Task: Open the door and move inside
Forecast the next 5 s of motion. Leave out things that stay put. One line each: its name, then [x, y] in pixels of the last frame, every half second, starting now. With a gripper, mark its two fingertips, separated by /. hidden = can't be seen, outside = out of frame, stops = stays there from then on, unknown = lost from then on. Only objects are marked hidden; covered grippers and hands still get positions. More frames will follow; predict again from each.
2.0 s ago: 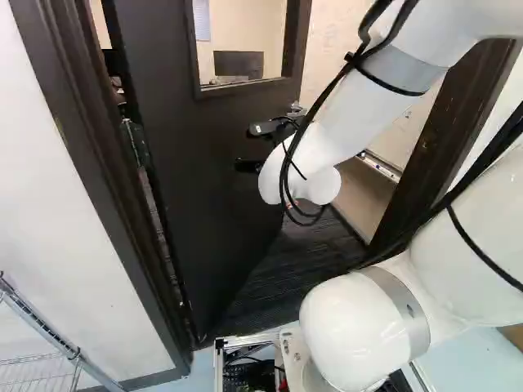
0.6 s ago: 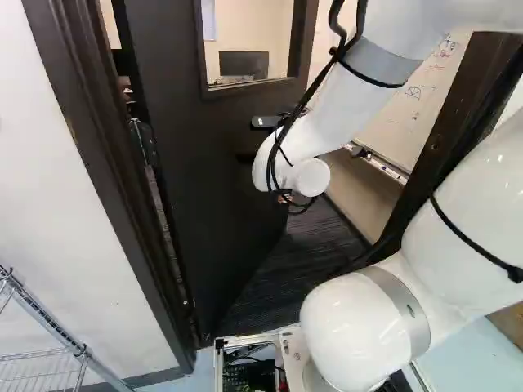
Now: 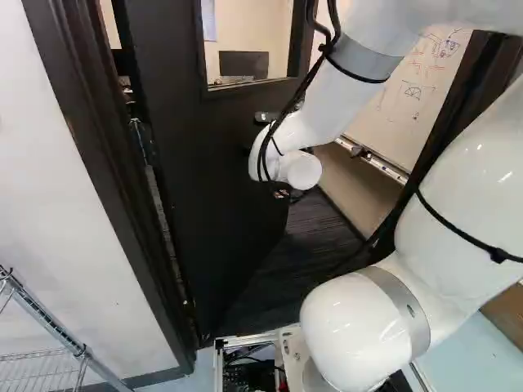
dark door with window: [218, 140] [212, 139] [206, 138] [201, 137] [196, 136] [191, 136] [186, 136] [182, 136] [176, 136] [170, 136] [166, 136]
robot's right gripper: [248, 149]/[281, 150] [247, 144]/[278, 145] [242, 140]/[272, 142] [236, 139]/[266, 139] [228, 139]/[258, 137] [220, 139]/[249, 135] [212, 140]/[241, 135] [206, 140]/[235, 134] [199, 140]/[227, 133] [191, 139]/[220, 133] [185, 139]/[214, 132]

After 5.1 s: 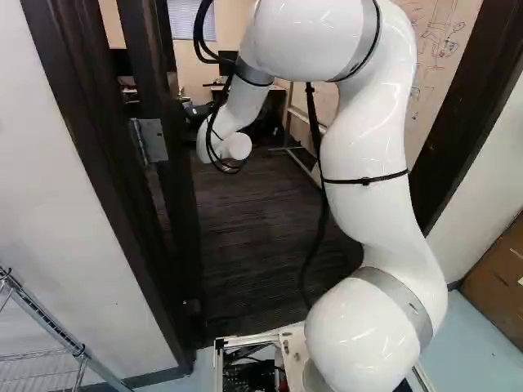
robot's right gripper: [185, 139]/[214, 132] [192, 139]/[221, 132] [204, 138]/[232, 132] [216, 138]/[244, 132] [227, 138]/[256, 134] [239, 140]/[268, 136] [250, 143]/[280, 140] [255, 145]/[285, 142] [257, 149]/[288, 146] [262, 158]/[295, 155] [267, 170]/[302, 167]

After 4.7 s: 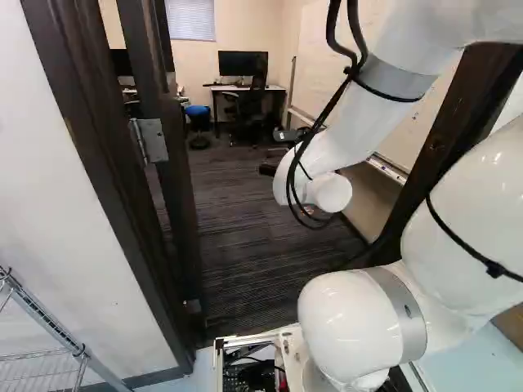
dark door with window: [165, 136] [165, 136] [165, 136] [163, 136] [160, 137] [151, 141] [132, 151] [107, 168] [87, 188] [78, 200] [74, 210]
robot's right gripper: [264, 163]/[298, 161] [269, 173]/[303, 171] [271, 177]/[306, 176] stops

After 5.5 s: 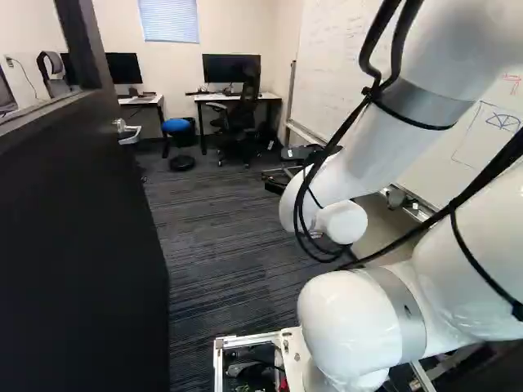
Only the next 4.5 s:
dark door with window: [70, 219] [65, 227] [60, 235] [53, 262] [51, 289] [48, 315] [44, 343] hidden hidden hidden

